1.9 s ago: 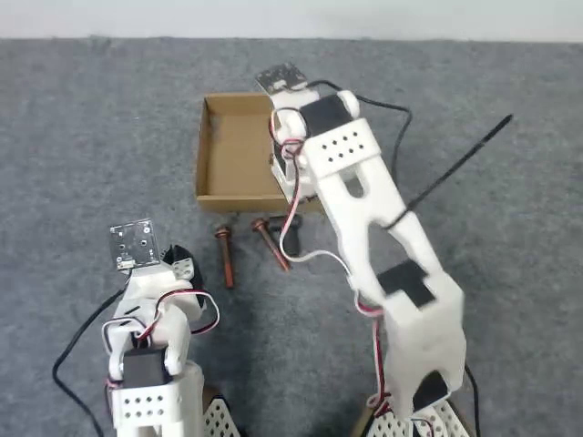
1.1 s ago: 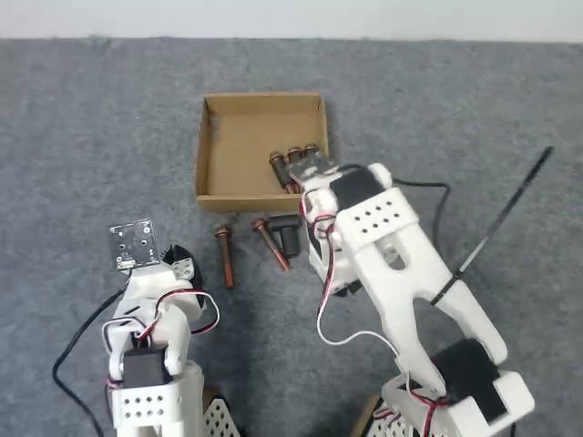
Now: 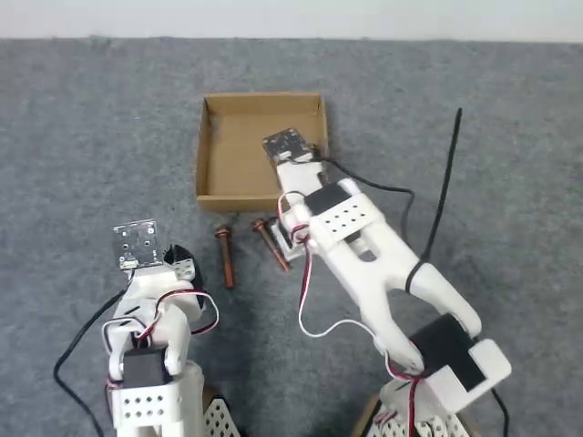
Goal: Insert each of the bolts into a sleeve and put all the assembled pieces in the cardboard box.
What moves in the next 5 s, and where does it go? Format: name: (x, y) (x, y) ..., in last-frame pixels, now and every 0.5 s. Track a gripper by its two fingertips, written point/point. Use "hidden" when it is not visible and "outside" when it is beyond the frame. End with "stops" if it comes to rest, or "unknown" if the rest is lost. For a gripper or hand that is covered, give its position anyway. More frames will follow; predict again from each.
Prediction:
left gripper: (170, 246)/(176, 246) (170, 246)/(176, 246) (170, 246)/(176, 246) (170, 246)/(176, 246) (170, 246)/(176, 246) (170, 246)/(176, 246) (170, 246)/(176, 246) (170, 246)/(176, 246) (170, 246)/(176, 246) (171, 245)/(177, 244) (180, 251)/(190, 249)
right gripper: (292, 243)/(312, 234) (283, 243)/(304, 234) (280, 247)/(303, 239) (279, 247)/(302, 239) (279, 248)/(301, 240) (280, 247)/(299, 240) (301, 246)/(319, 241) (354, 245)/(371, 242) (394, 245)/(411, 246) (406, 247)/(424, 250) (406, 248)/(424, 250)

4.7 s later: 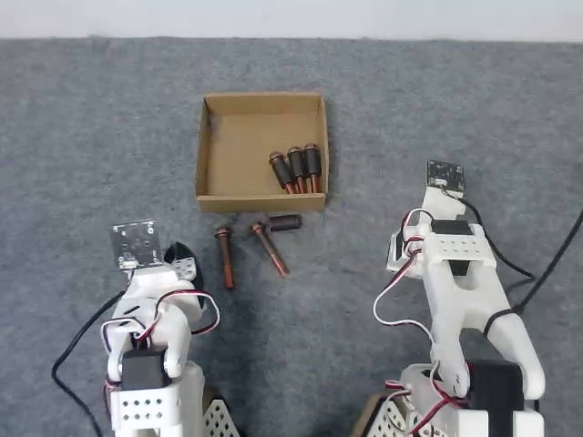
copper bolt: (226, 257) (226, 257) (226, 257) (226, 257) (226, 257) (226, 257) (226, 257) (228, 256) (225, 259) (220, 255) (189, 236)
left gripper: (171, 244)/(178, 242) (186, 255)/(199, 254) (200, 267)/(219, 266) (212, 258)/(238, 259) (217, 243)/(247, 244) (216, 238)/(249, 237) (217, 238)/(249, 235) (220, 240)/(240, 238) (218, 244)/(230, 242) (210, 239)/(222, 237) (178, 226)/(189, 220)
right gripper: (406, 248)/(424, 250) (406, 248)/(424, 250) (406, 248)/(424, 250) (406, 248)/(424, 250) (406, 248)/(424, 250) (406, 248)/(424, 250) (406, 248)/(424, 250) (406, 248)/(424, 250) (406, 248)/(424, 250) (406, 248)/(424, 250) (394, 238)/(412, 240)

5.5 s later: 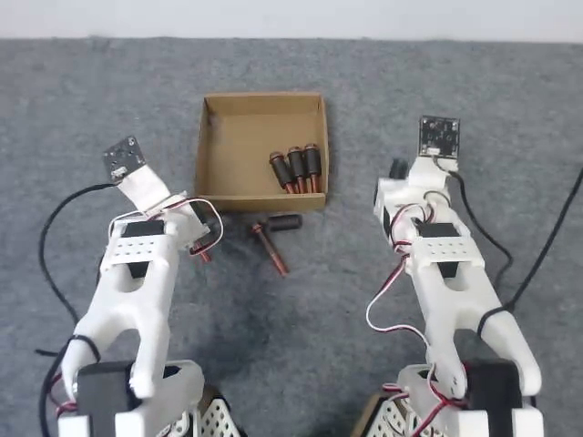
black sleeve: (397, 173) (356, 146) (317, 134) (292, 178) (276, 218) (283, 229) (288, 238) (287, 238) (287, 238) hidden hidden
copper bolt: (190, 235) (190, 234) (190, 233) (190, 233) (190, 233) (190, 226) (194, 213) (211, 174) (228, 135) (267, 167) (282, 185)
left gripper: (178, 226)/(189, 219) (178, 225)/(189, 218) (178, 224)/(189, 218) (178, 224)/(189, 218) (178, 224)/(189, 218) (178, 216)/(189, 210) (182, 202)/(193, 196) (197, 161)/(210, 154) (212, 120)/(228, 113) (256, 161)/(273, 160) (274, 180)/(291, 182)
right gripper: (388, 176)/(406, 178) (346, 149)/(365, 151) (307, 138)/(326, 137) (282, 184)/(301, 178) (266, 226)/(285, 214) (273, 236)/(292, 225) (279, 245)/(298, 233) stops

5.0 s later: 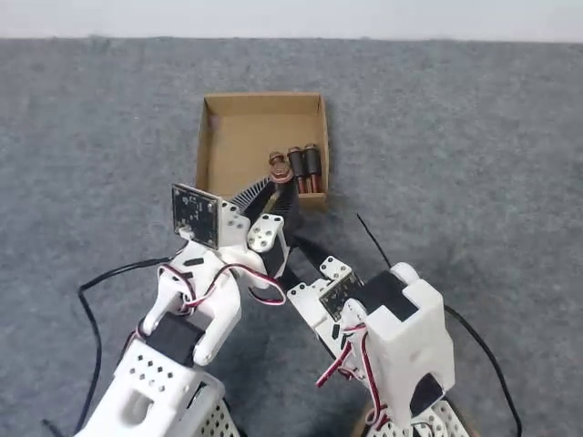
copper bolt: (282, 185) (282, 194) (278, 196) (278, 198) (281, 209) (283, 222) (284, 228) (287, 232) (295, 238) stops
left gripper: (274, 180)/(291, 182) (273, 188)/(290, 190) (268, 189)/(284, 191) (267, 192)/(283, 193) (271, 202)/(287, 204) (273, 215)/(289, 217) (274, 220)/(290, 223) (275, 222)/(294, 226) (279, 218)/(311, 229) (270, 216)/(307, 228) (226, 205)/(266, 206)
right gripper: (276, 248)/(295, 237) (276, 248)/(295, 237) (279, 245)/(298, 234) (279, 245)/(298, 234) (279, 245)/(298, 234) (279, 245)/(298, 234) (279, 245)/(298, 234) (281, 245)/(300, 235) (285, 244)/(304, 233) stops

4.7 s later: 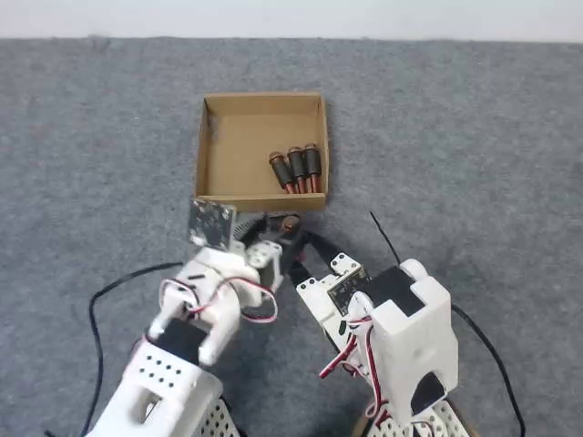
black sleeve: (294, 238) (298, 237) (298, 237) (298, 237) (298, 237) (284, 202) (262, 165) (239, 125) (238, 137) (248, 152) hidden
copper bolt: (294, 236) (298, 235) (298, 235) (298, 235) (298, 235) (285, 202) (262, 164) (240, 129) (241, 143) (250, 158) hidden
left gripper: (264, 215)/(303, 228) (200, 198)/(241, 192) (161, 198)/(204, 196) (146, 229)/(182, 220) (143, 238)/(149, 238) (149, 256)/(156, 255) stops
right gripper: (285, 244)/(304, 233) (289, 242)/(307, 231) (289, 242)/(307, 231) (289, 242)/(307, 231) (289, 242)/(307, 231) (273, 207)/(294, 198) (252, 169)/(272, 159) (232, 135)/(250, 125) (232, 143)/(248, 134) (243, 158)/(260, 151) (251, 162)/(268, 155)

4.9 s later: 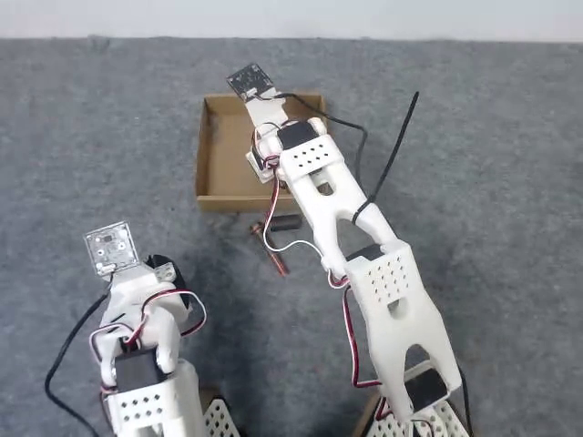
right gripper: (251, 162)/(268, 156) (249, 161)/(270, 154) (263, 147)/(285, 139) (284, 129)/(306, 122) (295, 132)/(317, 125) (303, 192)/(322, 180) (302, 239)/(313, 219) (291, 240)/(298, 218) (287, 237)/(292, 214) stops

